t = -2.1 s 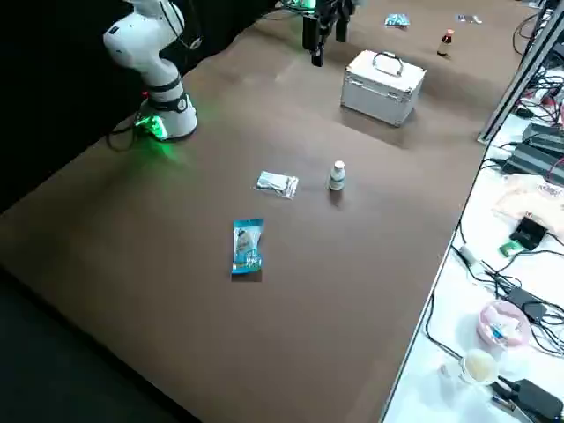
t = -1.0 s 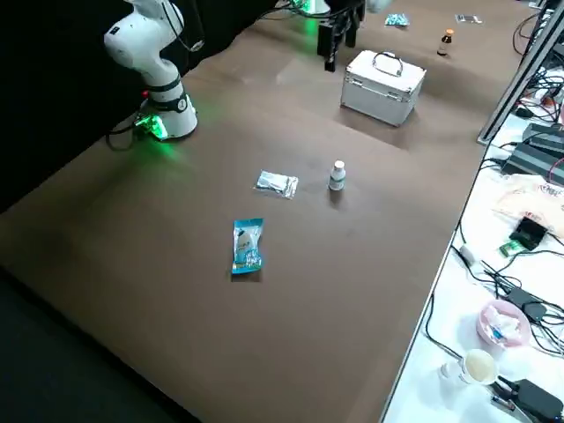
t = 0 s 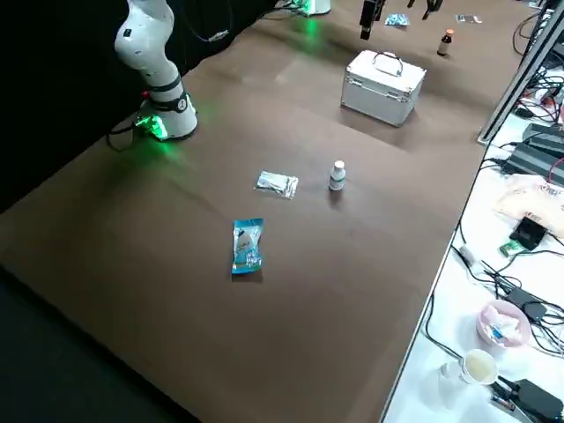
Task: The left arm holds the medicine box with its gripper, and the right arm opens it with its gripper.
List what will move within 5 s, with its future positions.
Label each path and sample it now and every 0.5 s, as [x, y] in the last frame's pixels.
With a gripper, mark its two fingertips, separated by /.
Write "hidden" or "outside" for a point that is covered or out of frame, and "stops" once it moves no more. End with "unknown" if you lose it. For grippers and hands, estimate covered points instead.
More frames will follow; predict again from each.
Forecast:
left gripper: [365, 39]/[376, 20] [380, 39]/[390, 24] [385, 43]/[396, 30] [384, 48]/[397, 36] [385, 51]/[397, 41] [386, 54]/[397, 45] [386, 55]/[396, 48] [387, 55]/[396, 49] stops
right gripper: [409, 7]/[424, 18] [396, 39]/[416, 50] [391, 54]/[413, 64] [390, 60]/[413, 70] [389, 64]/[411, 74] stops

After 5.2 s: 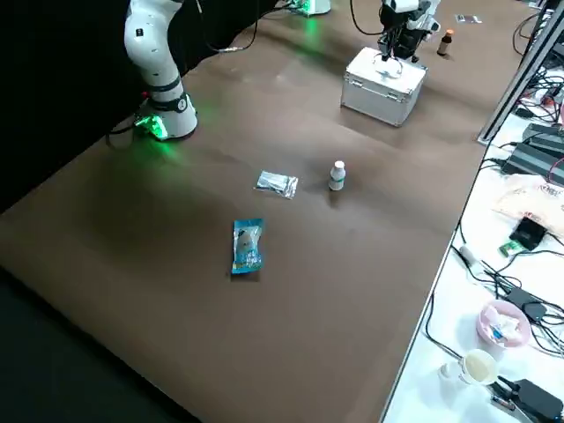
left gripper: [385, 59]/[393, 53] [381, 66]/[389, 59] [376, 72]/[384, 66] [372, 80]/[380, 73] [370, 98]/[380, 89] [365, 110]/[378, 96] [357, 109]/[374, 89] [346, 100]/[366, 76] [329, 77]/[350, 52] [312, 55]/[335, 31] [315, 64]/[336, 40]
right gripper: [388, 65]/[409, 75] [388, 65]/[409, 75] [388, 65]/[409, 75] [388, 65]/[409, 75] [388, 65]/[409, 75] [388, 65]/[409, 75] [389, 64]/[410, 74] [393, 58]/[414, 67] [408, 28]/[428, 36] [423, 0]/[441, 8] outside

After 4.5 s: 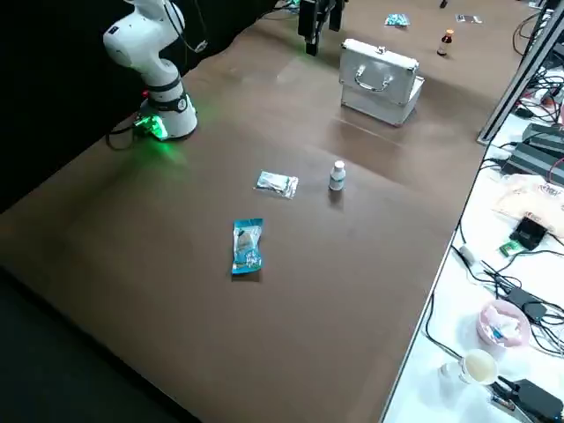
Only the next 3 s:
left gripper: [312, 55]/[335, 30] [315, 64]/[336, 39] [317, 71]/[338, 48] stops

